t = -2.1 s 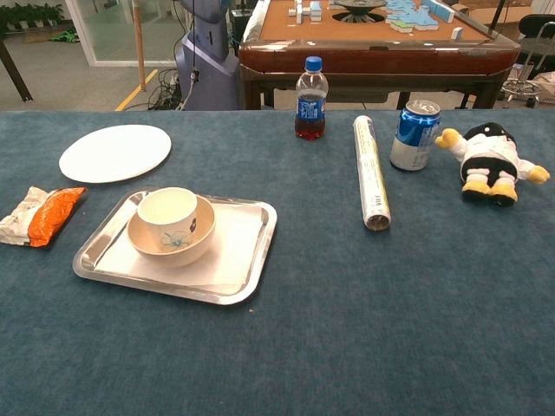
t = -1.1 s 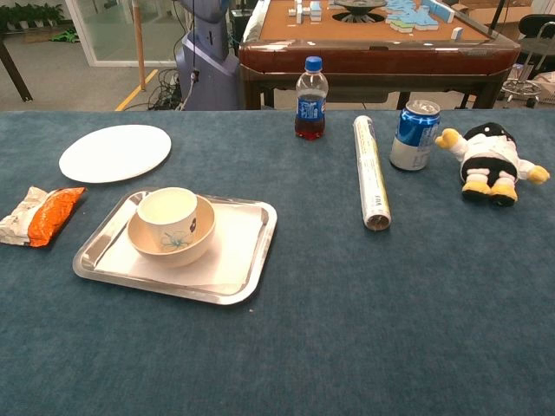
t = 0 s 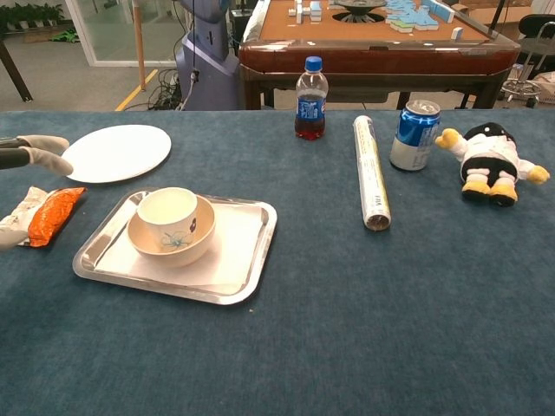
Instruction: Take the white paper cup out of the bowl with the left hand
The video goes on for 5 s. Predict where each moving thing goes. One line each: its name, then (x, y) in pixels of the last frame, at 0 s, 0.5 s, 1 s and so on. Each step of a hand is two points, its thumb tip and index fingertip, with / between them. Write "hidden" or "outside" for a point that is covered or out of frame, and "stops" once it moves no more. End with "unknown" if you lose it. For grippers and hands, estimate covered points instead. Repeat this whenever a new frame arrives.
left robot hand: (28, 234)/(72, 171) (82, 234)/(124, 168) (131, 239)/(168, 185) (146, 233)/(178, 190) (143, 238)/(170, 201) (139, 238)/(163, 205) (135, 247)/(156, 216) (135, 249)/(149, 225) (140, 246)/(146, 232) (147, 241)/(146, 232) (143, 235)/(140, 227)

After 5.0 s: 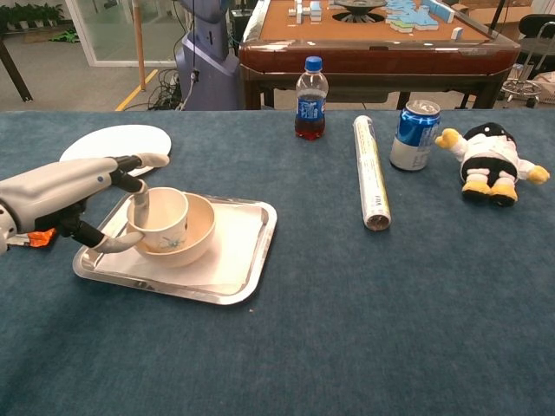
white paper cup with blue flower: (160, 220) (153, 220) (144, 209) (105, 184) (35, 162) (3, 190) (10, 225) (23, 242) (26, 256) (27, 267) (25, 270)
left robot hand: (143, 235)/(140, 227) (140, 233)/(134, 226) (132, 219)/(125, 212) (92, 191)/(84, 182) (19, 165)/(10, 157) (0, 192)/(0, 184) (0, 227)/(0, 218) (1, 248)/(0, 236) (5, 264)/(0, 252) (4, 275)/(6, 250) (0, 279)/(20, 224)

